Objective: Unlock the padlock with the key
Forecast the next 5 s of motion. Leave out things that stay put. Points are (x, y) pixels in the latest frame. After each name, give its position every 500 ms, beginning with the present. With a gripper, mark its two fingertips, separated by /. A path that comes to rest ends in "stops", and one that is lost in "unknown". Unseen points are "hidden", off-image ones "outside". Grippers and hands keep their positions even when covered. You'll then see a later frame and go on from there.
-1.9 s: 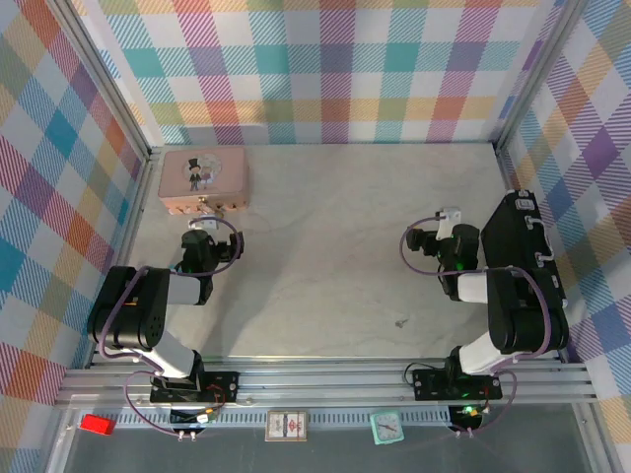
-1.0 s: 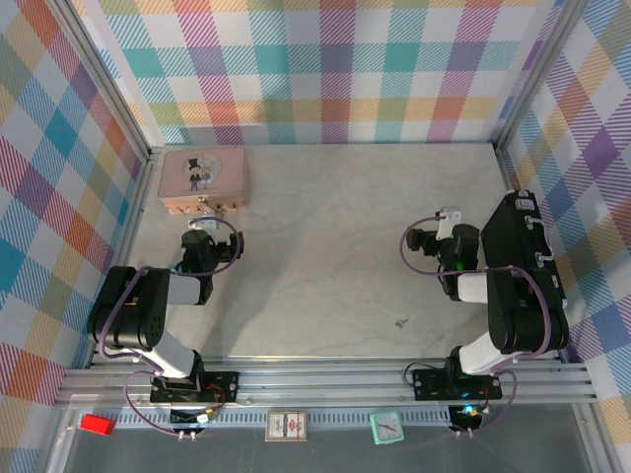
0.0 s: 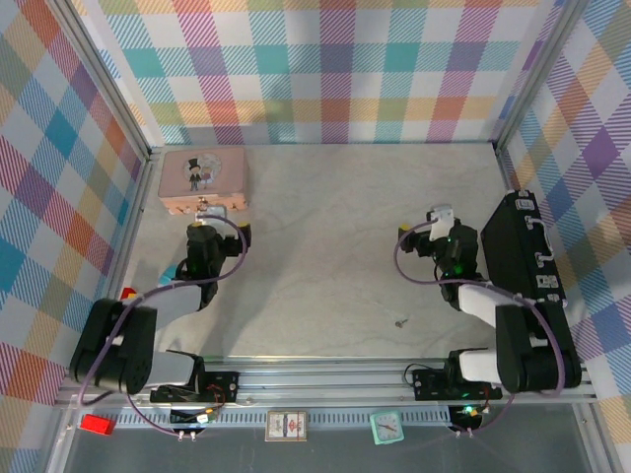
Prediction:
robot's left gripper: (206, 223)/(241, 224) (210, 197)/(245, 193) (201, 224)/(232, 210) (255, 258)/(288, 259) stops
robot's right gripper: (404, 226)/(437, 219) (407, 193)/(441, 189) (403, 220)/(432, 225) (383, 272)/(415, 280) (379, 312)/(405, 318) (387, 321)/(404, 324) (394, 324)/(405, 325) (394, 324)/(403, 325) (394, 325)/(401, 326) (396, 325)/(398, 326) (377, 296)/(377, 296)

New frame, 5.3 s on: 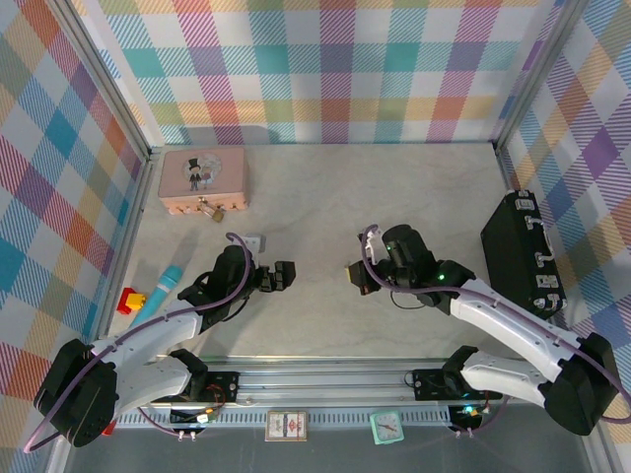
small metal key: (347, 265) (324, 268) (316, 264) (313, 261) (311, 260) (308, 259) (305, 251) (308, 217) (315, 207) (318, 208) (321, 208)
robot's left gripper: (260, 263)/(291, 265) (267, 254)/(294, 254) (290, 249)/(305, 248) (301, 254)/(309, 252) (305, 253)/(310, 252) (307, 253)/(308, 253) (305, 246)/(305, 246) (300, 204)/(300, 204) (312, 198)/(312, 198) (317, 198)/(317, 198) (319, 199)/(319, 199)
robot's right gripper: (348, 272)/(349, 272) (326, 280)/(326, 280) (321, 270)/(322, 270) (314, 272)/(314, 271) (310, 269)/(311, 268) (311, 269)/(311, 268) (307, 270)/(314, 254) (307, 241)/(321, 235) (321, 224)/(327, 229) (323, 215)/(326, 222) (324, 212)/(325, 217)

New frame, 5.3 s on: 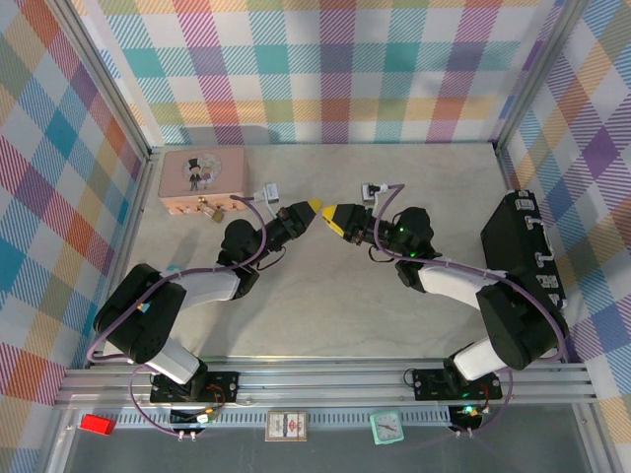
small metal key: (322, 209) (323, 210) (323, 211) (323, 212) (323, 212) (328, 215) (340, 225) (353, 234) (357, 242) (360, 249) (363, 255)
robot's left gripper: (321, 202)/(321, 202) (319, 203)/(319, 203) (321, 204)/(321, 204) (322, 205)/(322, 204) (321, 204)/(321, 204) (321, 204)/(321, 204) (324, 210)/(327, 208) (272, 204)/(292, 204) (210, 226)/(230, 213) (207, 224)/(221, 209) (209, 219)/(219, 206)
robot's right gripper: (325, 211)/(325, 215) (326, 213)/(326, 216) (326, 215)/(327, 217) (326, 216)/(327, 217) (326, 215)/(327, 216) (327, 215)/(327, 216) (331, 217)/(331, 217) (352, 236)/(353, 236) (364, 255)/(364, 255) (365, 260)/(366, 260) (365, 260)/(366, 260)

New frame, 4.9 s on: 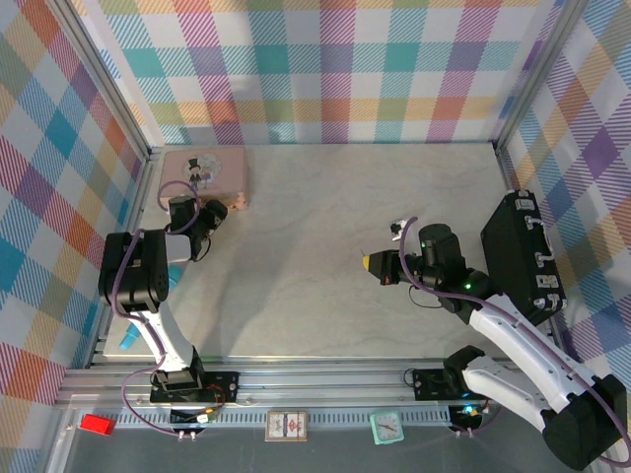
small metal key: (363, 255) (364, 255) (363, 255) (365, 255) (369, 256) (370, 256) (369, 257) (368, 257) (367, 257) (364, 268) (357, 283)
brass padlock: hidden hidden hidden hidden (332, 264) hidden hidden hidden (332, 278) stops
pink tin box: (203, 180) (203, 180) (202, 180) (220, 186) (279, 205) (312, 218) (315, 223) stops
robot's left gripper: (209, 221)/(220, 208) (211, 216)/(218, 207) (215, 212)/(217, 210) (236, 217)/(237, 215) (309, 244)/(311, 244) (331, 270)/(333, 270) (322, 277)/(331, 278) (327, 271)/(338, 272) (332, 268)/(336, 269) stops
robot's right gripper: (365, 260)/(366, 260) (366, 260)/(366, 260) (366, 261)/(366, 260) (367, 261)/(367, 260) (371, 260)/(371, 260) (371, 261)/(372, 261) (370, 261)/(371, 261) (370, 260)/(371, 261) (369, 261)/(370, 261) (365, 272)/(365, 272) (358, 290)/(358, 290)

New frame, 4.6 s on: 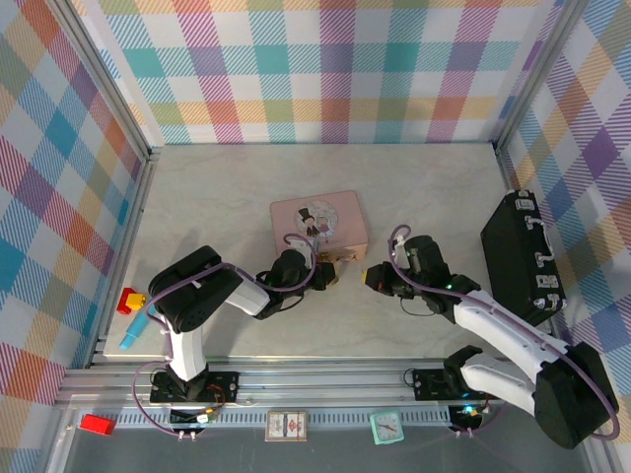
small metal key: (363, 272) (355, 286) (347, 282) (347, 274) (346, 268) (344, 264) (341, 259) (339, 255) (338, 251) stops
brass padlock: (332, 278) (335, 275) (338, 260) (339, 258) (338, 255) (336, 251) (333, 247) (331, 244) (330, 242) stops
pink tin box: (319, 231) (317, 227) (317, 215) (318, 212) (317, 209) (314, 206) (310, 202) (308, 200) (307, 199) stops
robot's left gripper: (334, 267)/(335, 267) (335, 263)/(335, 263) (337, 252)/(338, 252) (339, 250)/(340, 249) (337, 248)/(338, 247) (334, 242)/(334, 242) (330, 238)/(330, 237) (329, 235)/(329, 235) (328, 234)/(328, 233) stops
robot's right gripper: (364, 278)/(364, 278) (356, 291)/(356, 291) (350, 286)/(350, 286) (349, 277)/(350, 277) (349, 272)/(350, 272) (347, 269)/(347, 270) (345, 263)/(345, 263) (343, 258)/(343, 258) (342, 253)/(343, 254) stops

